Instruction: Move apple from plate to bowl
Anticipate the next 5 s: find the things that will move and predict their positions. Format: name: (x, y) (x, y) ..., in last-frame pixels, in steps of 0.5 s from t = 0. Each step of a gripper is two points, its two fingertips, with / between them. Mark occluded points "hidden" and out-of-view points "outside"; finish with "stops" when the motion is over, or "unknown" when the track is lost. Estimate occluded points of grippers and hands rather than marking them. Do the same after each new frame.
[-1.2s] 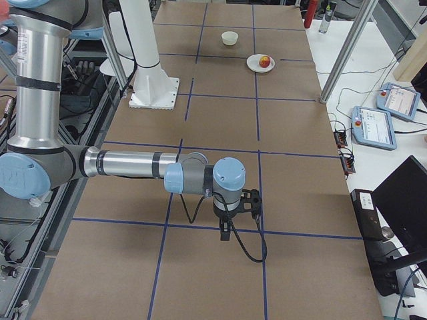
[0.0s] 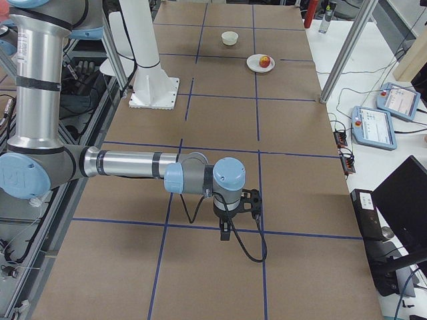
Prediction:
red-yellow apple: (265, 61) (265, 61) (265, 61) (265, 61) (265, 61) (265, 61) (265, 61) (264, 52) (263, 39) (252, 32) (240, 24)
right gripper: outside outside (265, 41)/(266, 35) (265, 47)/(265, 41) (265, 55)/(265, 49) (265, 62)/(264, 56) (265, 65)/(264, 59) (264, 57)/(263, 51) (262, 44)/(262, 38) (251, 36)/(250, 31) (239, 28)/(238, 23)

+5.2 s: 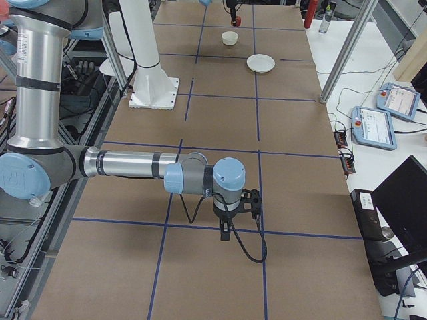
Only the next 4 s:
red-yellow apple: (236, 21) (233, 27) (231, 33) (230, 37) stops
right gripper: (234, 25)/(234, 20) (232, 30)/(232, 25) (231, 35)/(230, 30) (231, 35)/(230, 30) (235, 21)/(236, 15) outside outside outside outside

